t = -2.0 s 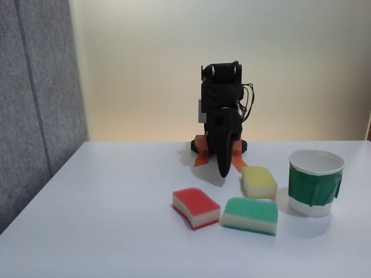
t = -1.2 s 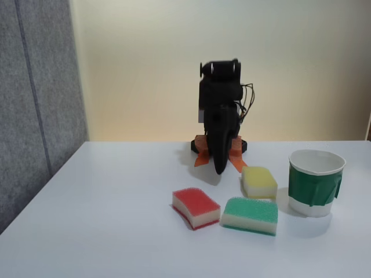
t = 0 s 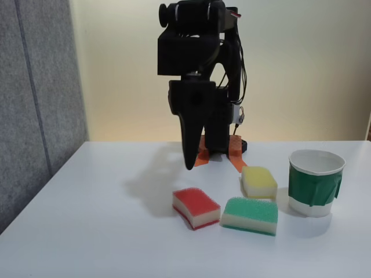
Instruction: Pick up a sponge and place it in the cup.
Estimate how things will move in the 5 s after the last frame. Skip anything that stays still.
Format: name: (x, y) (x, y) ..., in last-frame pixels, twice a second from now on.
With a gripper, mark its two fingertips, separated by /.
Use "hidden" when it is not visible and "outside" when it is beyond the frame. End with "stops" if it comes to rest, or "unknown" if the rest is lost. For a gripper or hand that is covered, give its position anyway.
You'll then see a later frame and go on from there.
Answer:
red sponge: (196, 208) (196, 208) (196, 208) (196, 208) (199, 203) (201, 197) (215, 157) (257, 117) (308, 111) (334, 116) (329, 135)
black robot gripper: (190, 169)/(191, 165) (195, 182)/(196, 177) (185, 197)/(189, 185) (195, 205)/(198, 193) (200, 216)/(201, 203) (197, 217)/(200, 205) (209, 179)/(210, 168) (253, 142)/(248, 130) (305, 136)/(293, 123) (334, 141)/(317, 128) (338, 145)/(310, 135)

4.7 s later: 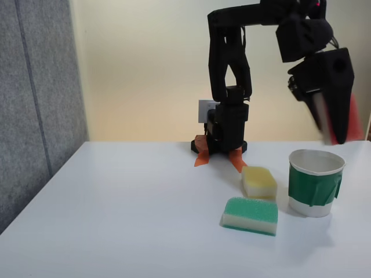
red sponge: (339, 118) (322, 146) (318, 160) (316, 171) (315, 180) stops
black robot gripper: (341, 143)/(321, 130) (336, 147)/(302, 138) (301, 155)/(275, 148) (258, 164)/(246, 159) (225, 172)/(224, 167) (230, 175)/(229, 171) (227, 177)/(227, 173) stops

